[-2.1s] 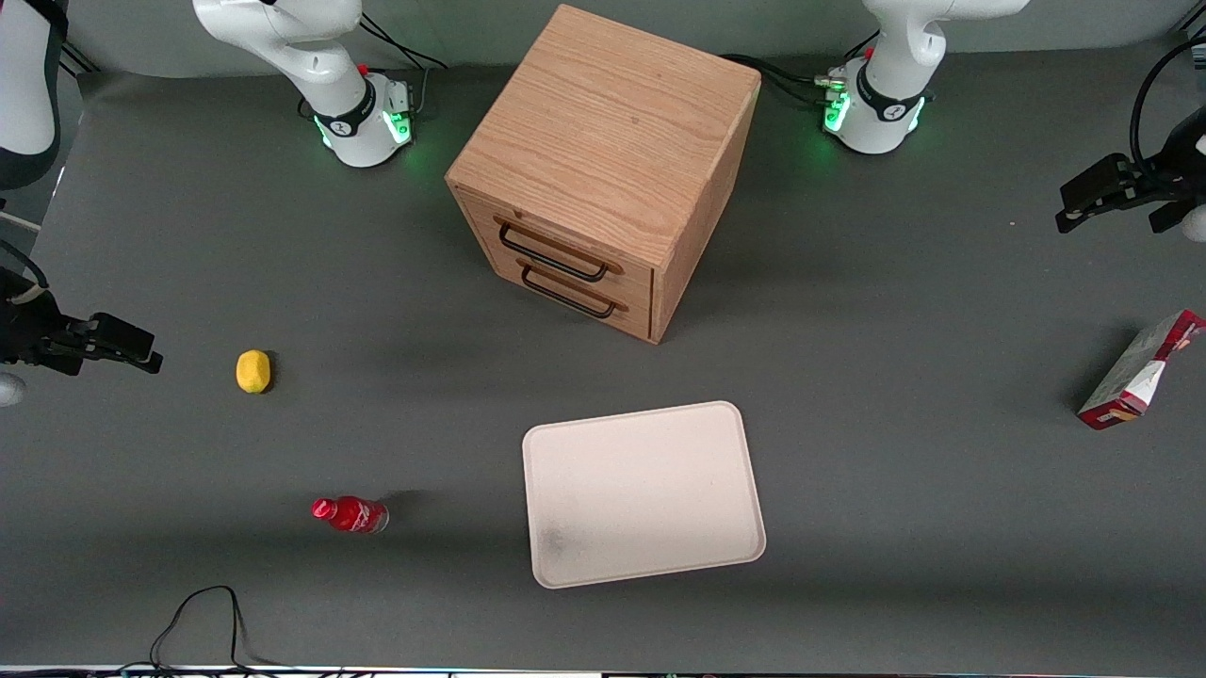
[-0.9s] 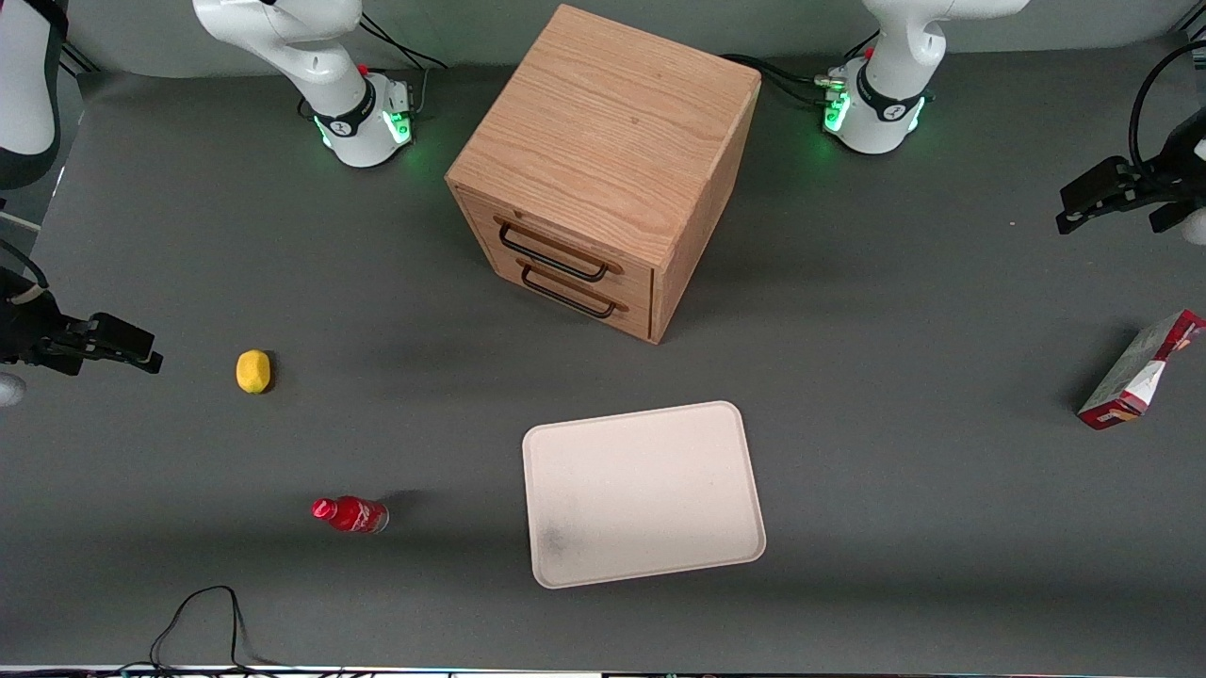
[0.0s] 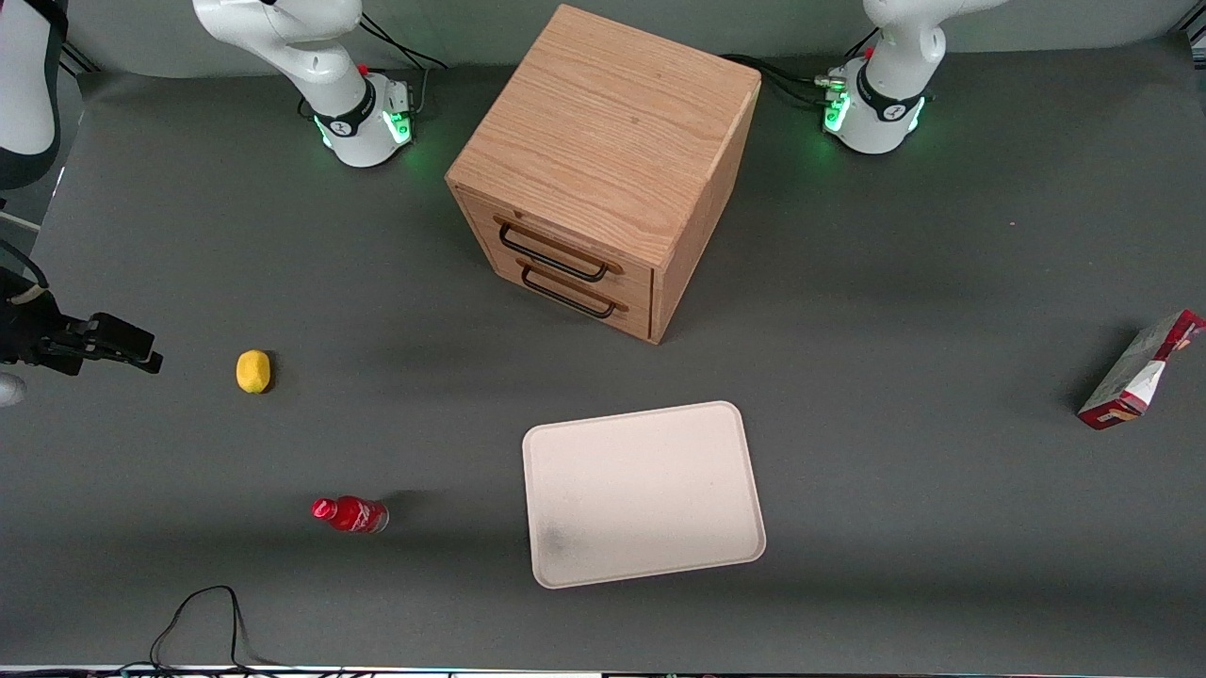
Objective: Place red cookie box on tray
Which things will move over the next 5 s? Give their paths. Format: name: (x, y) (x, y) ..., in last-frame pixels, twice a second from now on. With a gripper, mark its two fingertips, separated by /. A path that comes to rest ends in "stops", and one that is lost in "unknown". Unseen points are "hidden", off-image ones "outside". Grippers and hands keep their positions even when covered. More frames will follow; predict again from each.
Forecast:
red cookie box: (1142, 369) (1142, 369) (1142, 369) (1142, 369) (1142, 369) (1142, 369) (1142, 369) (1142, 369) (1146, 369) (1166, 356) (1193, 337)
gripper: outside outside outside outside (1182, 319)/outside (1146, 341)/(1204, 373) (1123, 348)/(1177, 379) (1128, 357)/(1158, 374) (1148, 368)/(1150, 369) (1186, 360)/(1189, 362) outside

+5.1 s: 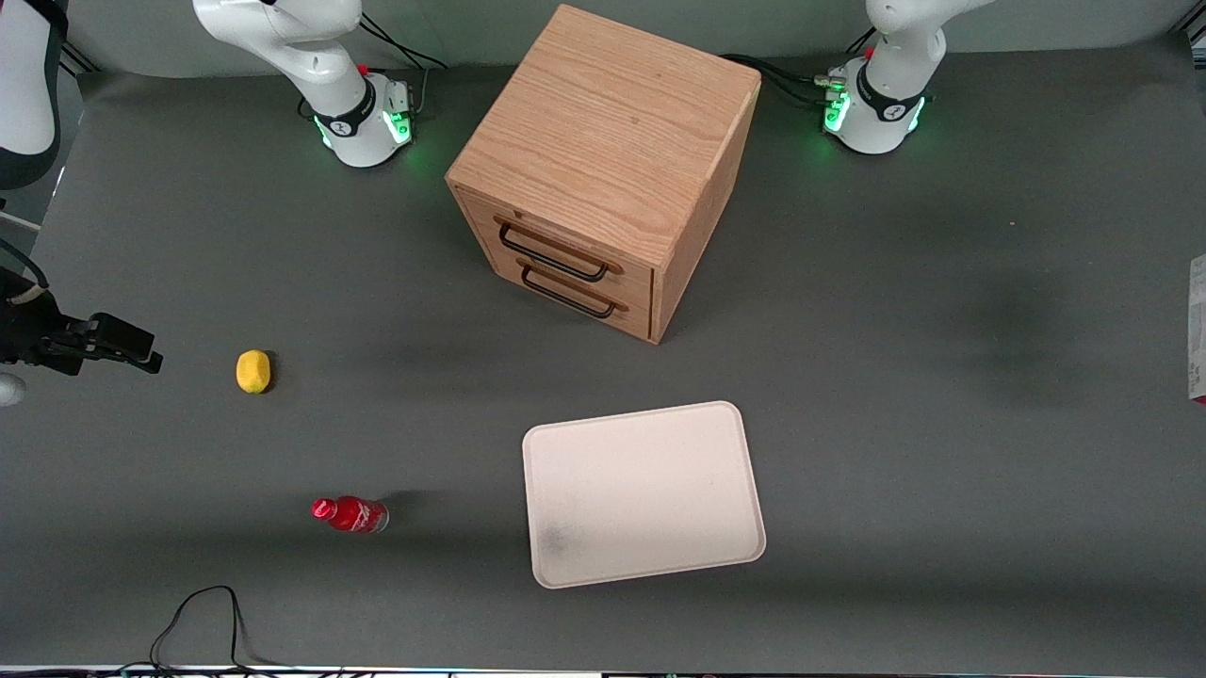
red cookie box: (1200, 331) hidden (1200, 267) (1055, 322) (909, 376) (815, 406) (760, 418) (740, 445) (739, 468) stops
gripper: outside outside outside (1072, 341)/(1075, 341) (918, 376)/(921, 375) (779, 411)/(781, 411) (740, 412)/(742, 411) (735, 445)/(737, 445) (734, 469)/(736, 468) (737, 474)/(739, 474) (729, 479)/(756, 472)

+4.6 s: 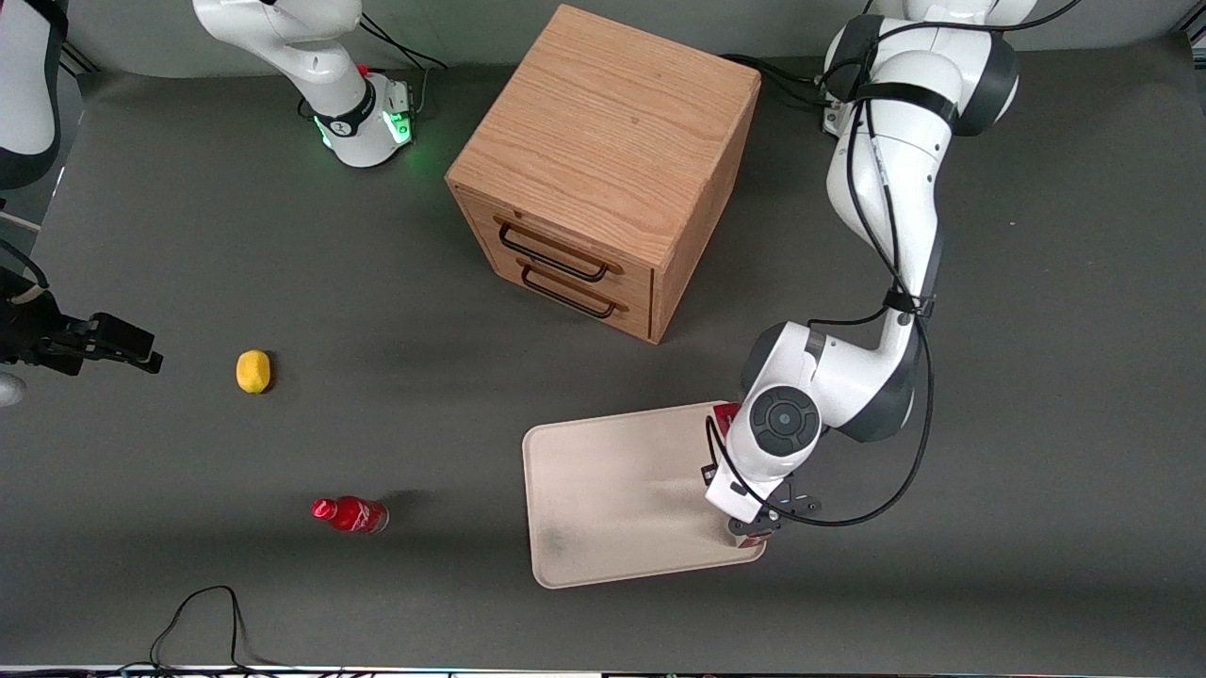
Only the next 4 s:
gripper: (736, 474)/(738, 474) (727, 480)/(760, 472) (731, 460)/(789, 445) (838, 387)/(913, 370) (1048, 303)/(1137, 299) (1097, 297)/(1189, 296) (1050, 282)/(1139, 284) (1057, 267)/(1146, 267) (1053, 251)/(1140, 251)

